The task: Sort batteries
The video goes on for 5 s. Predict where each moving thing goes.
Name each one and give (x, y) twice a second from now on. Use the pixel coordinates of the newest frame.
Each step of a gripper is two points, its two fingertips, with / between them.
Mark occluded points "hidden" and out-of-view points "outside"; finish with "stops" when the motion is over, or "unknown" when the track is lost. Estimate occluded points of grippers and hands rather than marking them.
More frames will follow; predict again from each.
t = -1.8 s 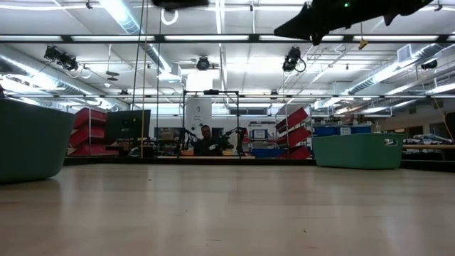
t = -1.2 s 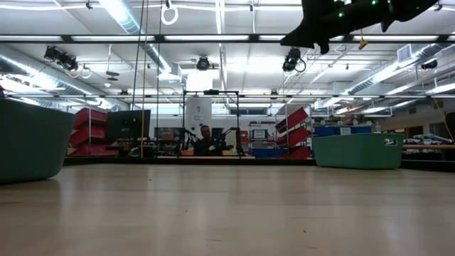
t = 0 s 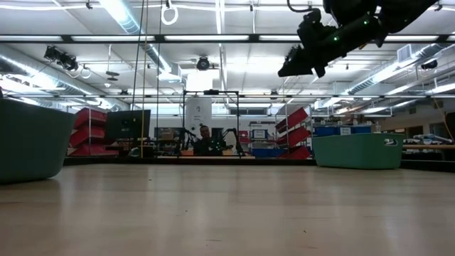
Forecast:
gray-green plastic bin: (25, 140) (25, 140) (25, 140) (25, 140) (28, 140) (34, 140) (39, 141) stops
robot's left gripper: outside (143, 56)/(141, 56) (36, 93)/(35, 93) (9, 111)/(9, 111) (57, 124)/(57, 124) (78, 122)/(78, 122) (69, 76)/(69, 76) outside outside (48, 58)/(48, 58) (73, 60)/(73, 60)
robot's right gripper: (278, 74)/(278, 74) (303, 100)/(303, 100) (299, 96)/(299, 96) (298, 95)/(298, 95) (299, 95)/(299, 95) (299, 95)/(299, 95) (299, 95)/(299, 95) (300, 97)/(300, 97) (297, 101)/(297, 101) (320, 107)/(320, 107) (347, 130)/(347, 130)

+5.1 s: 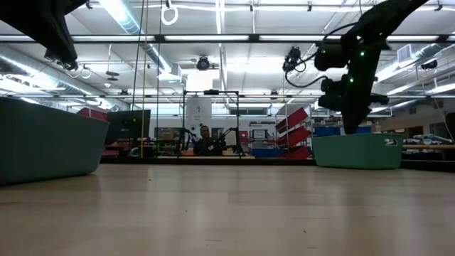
green plastic bin with handles: (358, 151) (356, 151) (352, 150) (344, 150) (345, 149) (348, 148) (344, 148) (327, 147) (312, 147) (291, 147) (279, 146)
robot's left gripper: (73, 60)/(73, 60) (74, 60)/(74, 60) (82, 56)/(82, 56) (89, 53)/(89, 53) (91, 52)/(91, 52) (95, 49)/(95, 49) (95, 49)/(95, 49) (99, 47)/(99, 47) (96, 48)/(96, 48) (89, 53)/(89, 53) (106, 40)/(106, 40)
robot's right gripper: (347, 134)/(347, 134) (345, 151)/(345, 151) (333, 151)/(333, 151) (321, 146)/(321, 146) (333, 136)/(333, 136) (349, 116)/(349, 116) (372, 150)/(372, 150) (346, 148)/(346, 148) (340, 162)/(340, 162) (310, 171)/(310, 171) (314, 157)/(314, 157)

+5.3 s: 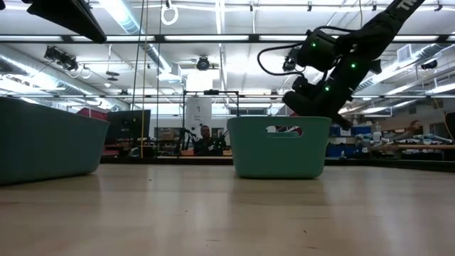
green plastic bin with handles: (279, 146) (279, 146) (244, 145) (223, 145) (223, 145) (223, 145) (224, 145) (225, 145) (228, 149) (225, 148) (225, 146)
robot's left gripper: (104, 41)/(104, 41) (120, 24)/(120, 24) (120, 24)/(120, 24) (85, 52)/(85, 52) (149, 97)/(149, 97) (150, 109)/(150, 109) (152, 96)/(152, 96) (144, 133)/(144, 133) (167, 135)/(167, 135) (161, 136)/(161, 136) (162, 126)/(162, 126)
robot's right gripper: (298, 146)/(298, 146) (282, 140)/(282, 140) (288, 145)/(288, 145) (301, 147)/(301, 147) (299, 146)/(299, 146) (297, 146)/(297, 146) (295, 146)/(295, 146) (292, 144)/(292, 144) (292, 139)/(292, 139) (300, 134)/(300, 134) (300, 136)/(300, 136)

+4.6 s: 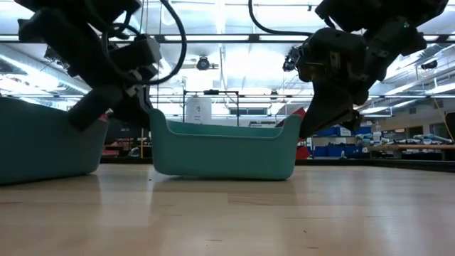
robot's left gripper: (162, 131)/(162, 131) (162, 126)/(162, 126) (154, 129)/(154, 129) (132, 90)/(132, 90) (135, 120)/(135, 120) (153, 121)/(153, 121) (155, 124)/(155, 124) (147, 133)/(147, 133) stops
robot's right gripper: (300, 135)/(300, 135) (300, 136)/(300, 136) (312, 151)/(312, 151) (305, 153)/(305, 153) (281, 136)/(281, 136) (277, 133)/(277, 133) (276, 132)/(276, 132) (277, 131)/(277, 131) (282, 128)/(282, 128) stops

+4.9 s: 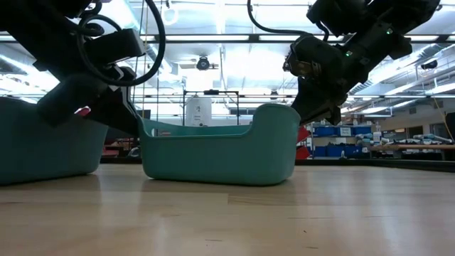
green plastic bin with handles: (222, 148) (222, 148) (223, 148) (223, 148) (223, 148) (229, 148) (232, 149) (232, 149) (232, 149) (235, 148) (239, 147)
robot's left gripper: (146, 135)/(146, 135) (146, 135)/(146, 135) (146, 135)/(146, 135) (147, 134)/(147, 134) (147, 134)/(147, 134) (152, 119)/(152, 119) (156, 97)/(156, 97) (131, 94)/(131, 94) (119, 101)/(119, 101) (151, 124)/(151, 124) (158, 128)/(158, 128)
robot's right gripper: (282, 128)/(282, 128) (282, 128)/(282, 128) (282, 128)/(282, 128) (282, 128)/(282, 128) (282, 128)/(282, 128) (284, 131)/(284, 131) (285, 131)/(285, 131) (288, 135)/(288, 135) (290, 138)/(290, 138) (290, 139)/(290, 139) (299, 145)/(299, 145)

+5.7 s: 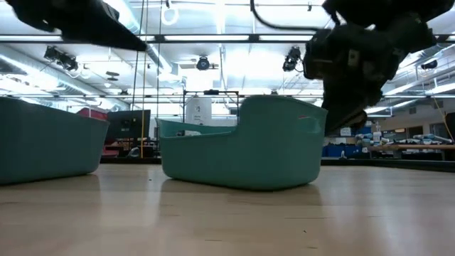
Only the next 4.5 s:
green plastic bin with handles: (244, 145) (218, 141) (165, 138) (102, 136) (105, 138) (108, 139) (114, 139) stops
robot's left gripper: (146, 49)/(146, 49) (132, 34)/(132, 34) (134, 35)/(134, 35) (142, 6)/(142, 6) outside (30, 88)/(30, 88) (4, 17)/(4, 17) outside (68, 28)/(68, 28) (50, 51)/(50, 51)
robot's right gripper: (312, 139)/(312, 139) (282, 144)/(282, 144) (232, 137)/(232, 137) (200, 119)/(200, 119) (224, 148)/(224, 148) (228, 143)/(228, 143) (223, 141)/(223, 141) (207, 134)/(207, 134) stops

